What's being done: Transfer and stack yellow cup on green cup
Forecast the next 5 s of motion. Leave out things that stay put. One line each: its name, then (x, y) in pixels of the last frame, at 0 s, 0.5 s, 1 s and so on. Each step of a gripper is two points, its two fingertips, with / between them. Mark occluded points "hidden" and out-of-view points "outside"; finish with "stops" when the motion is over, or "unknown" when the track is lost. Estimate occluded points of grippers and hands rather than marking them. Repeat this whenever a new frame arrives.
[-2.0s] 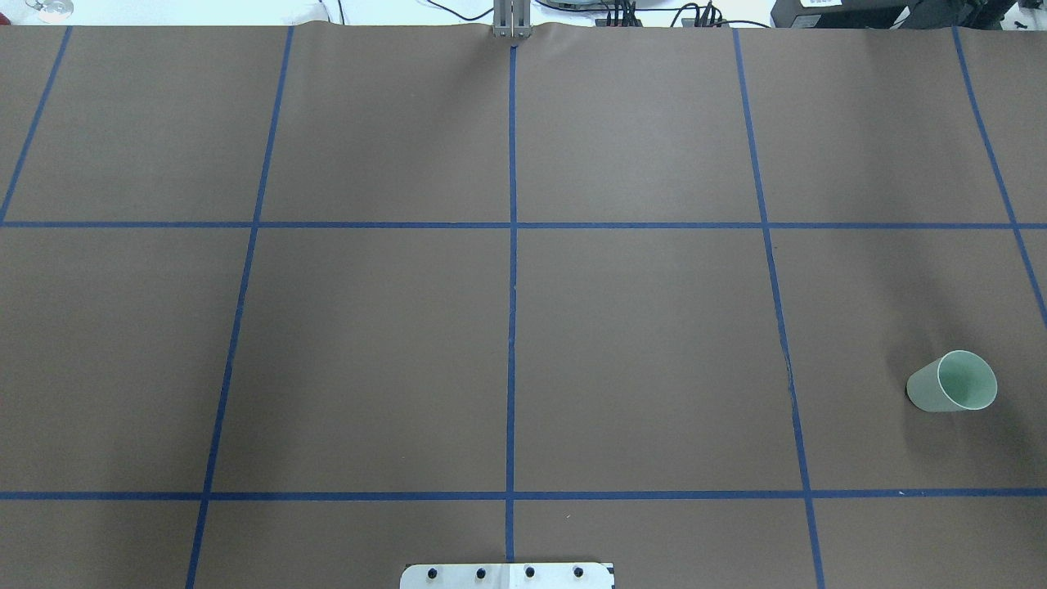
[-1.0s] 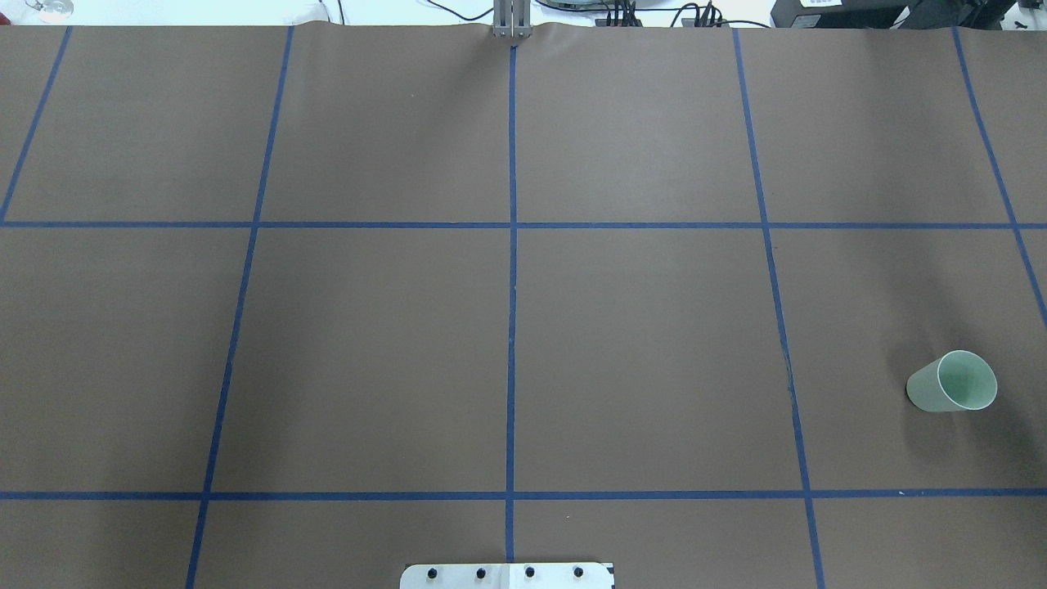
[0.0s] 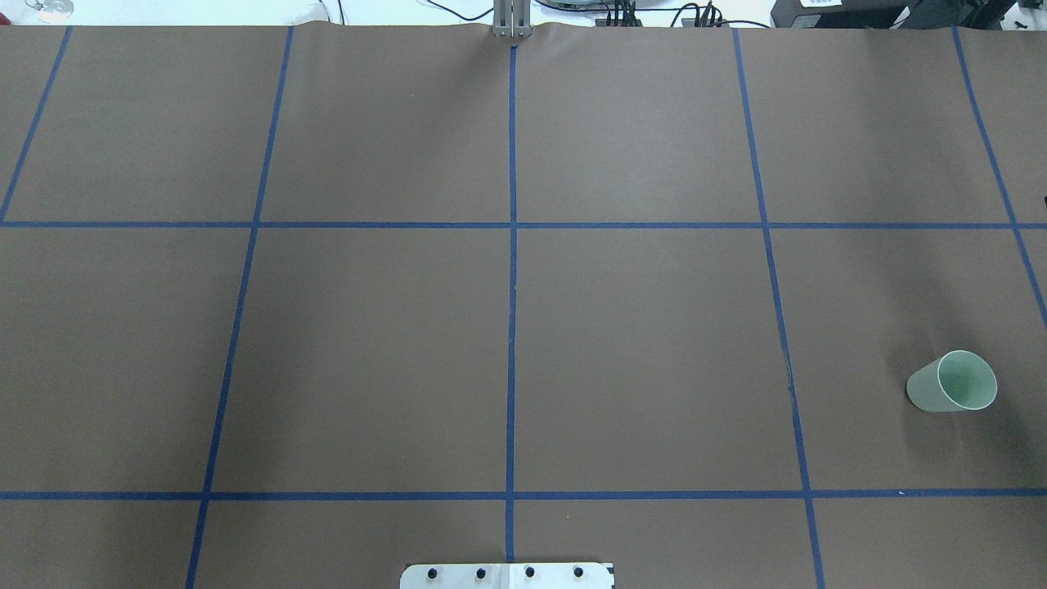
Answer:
robot's right gripper: outside outside outside outside outside outside (1043, 241)/outside stops

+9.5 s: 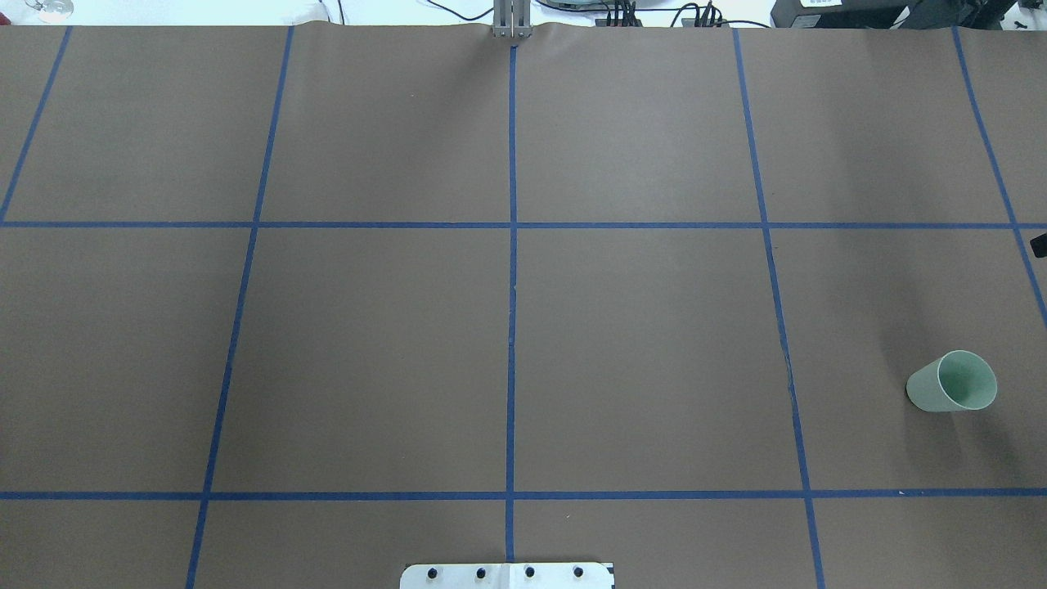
yellow cup: hidden hidden hidden hidden (9, 212) (177, 164) (373, 146) (458, 190) (475, 209) (502, 226) (516, 237)
robot's left gripper: outside outside outside outside (1, 227)/(52, 212) (224, 160)/(269, 161) (372, 152)/(414, 166) (458, 187)/(490, 219) (473, 203)/(499, 240) (501, 216)/(526, 254) (518, 245)/(545, 283)
robot's right gripper: (1036, 251)/outside (1038, 258)/outside (1035, 260)/outside (1030, 262)/outside (1021, 251)/outside (996, 219)/outside (910, 192)/(971, 179) (798, 199)/(852, 180) (679, 221)/(737, 216) (601, 220)/(661, 228) (572, 215)/(633, 226)

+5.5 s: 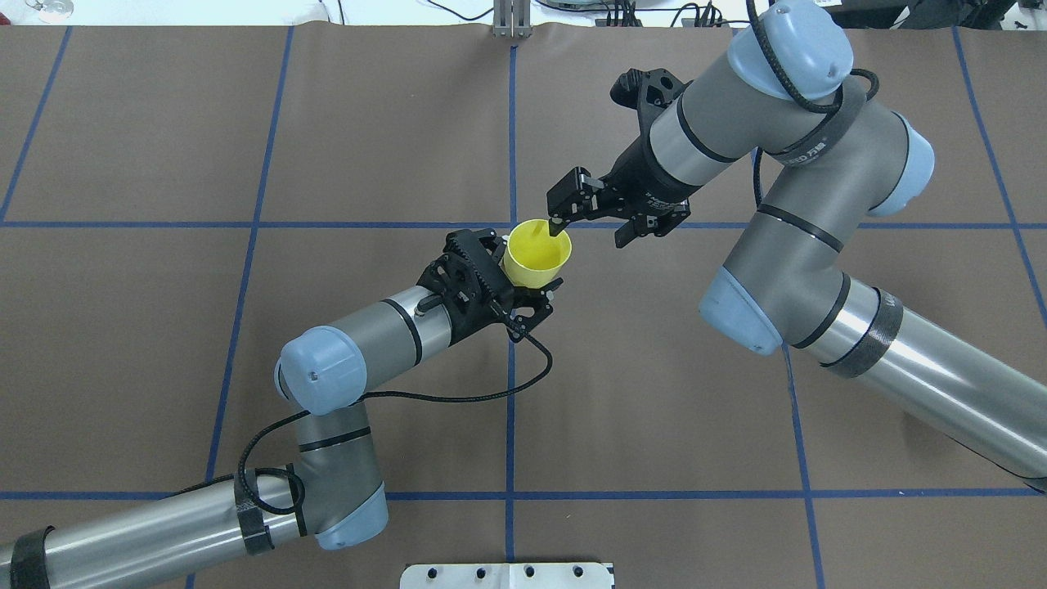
yellow cup: (537, 254) (544, 252) (547, 250) (550, 257) (554, 263) (606, 255) (711, 231) (837, 240) (944, 303) (993, 343) (997, 356)
robot's left gripper: (532, 242)/(561, 280) (539, 239)/(568, 277) (542, 238)/(571, 277) (548, 251)/(578, 289) (549, 250)/(586, 298) (548, 239)/(593, 295) (546, 226)/(593, 282) (509, 209)/(560, 258) (489, 203)/(542, 249) stops
robot's right gripper: (554, 229)/(615, 239) (552, 246)/(608, 255) (556, 254)/(594, 261) (560, 259)/(579, 262) (565, 262)/(577, 264) (600, 264)/(603, 265) (700, 236)/(702, 237) (882, 250)/(884, 251) (987, 316)/(990, 318) (1028, 354)/(1031, 355) (1032, 367)/(1036, 368)

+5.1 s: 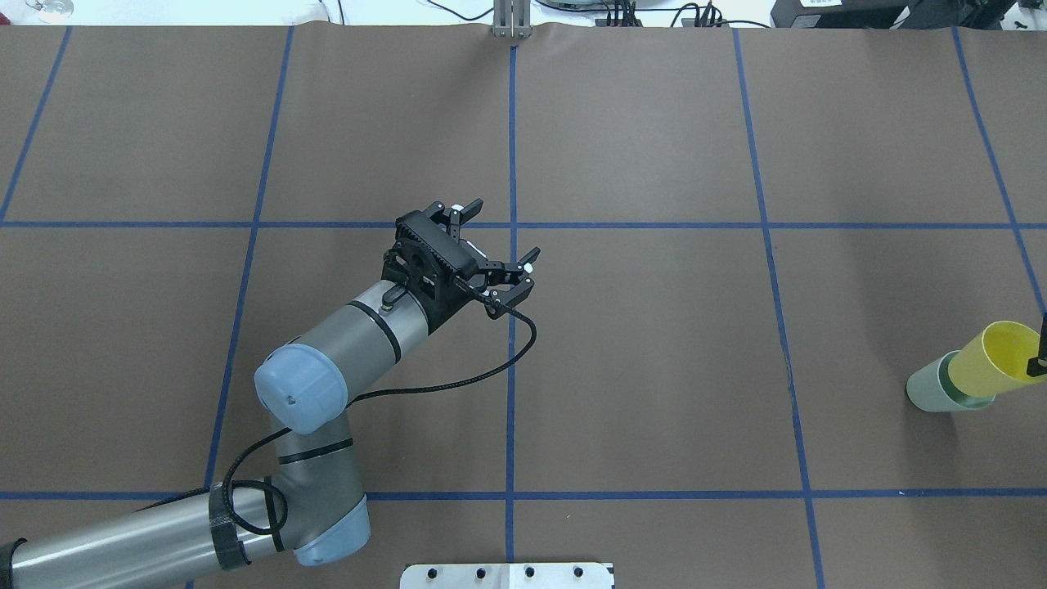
yellow cup: (998, 358) (994, 364) (983, 370) (967, 377) stops
robot's left gripper: (484, 205)/(537, 250) (484, 206)/(536, 251) (485, 206)/(537, 251) (485, 207)/(537, 252) (448, 189)/(502, 230) (272, 93)/(332, 123) (94, 95)/(158, 118) outside/(10, 110) outside outside outside
robot's right gripper: (1032, 369)/(1035, 370) (1027, 375)/(1030, 376) (1027, 377)/(1031, 378) (1019, 372)/(1025, 375) (978, 319)/(1039, 348) (970, 240)/(1036, 270) (984, 198)/outside (1039, 179)/outside outside outside outside

